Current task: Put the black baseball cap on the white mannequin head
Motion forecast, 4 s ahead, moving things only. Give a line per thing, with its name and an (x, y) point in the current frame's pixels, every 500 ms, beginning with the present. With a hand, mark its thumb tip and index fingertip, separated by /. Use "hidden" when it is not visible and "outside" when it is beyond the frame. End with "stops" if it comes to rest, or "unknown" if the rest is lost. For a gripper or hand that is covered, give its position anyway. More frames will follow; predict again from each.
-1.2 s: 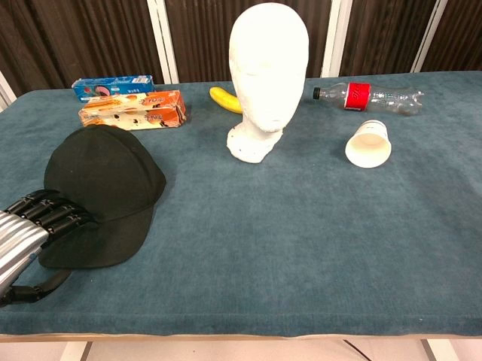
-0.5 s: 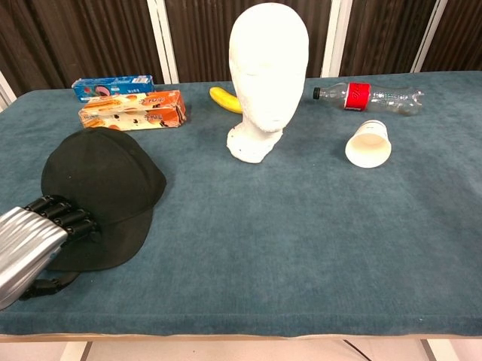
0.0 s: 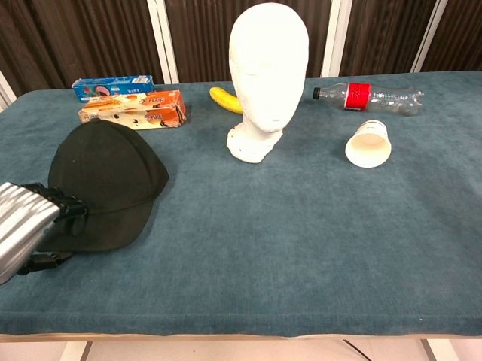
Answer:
black baseball cap: (104, 186) (94, 139) (96, 69) (140, 21) (206, 2) (266, 3) (280, 14) (279, 31) (275, 45)
left robot hand: (74, 250)/(77, 231) (57, 184)/(38, 171) (54, 101)/(27, 88) outside outside outside (251, 42)/(246, 18) (244, 69)/(251, 38) (243, 75)/(252, 36)

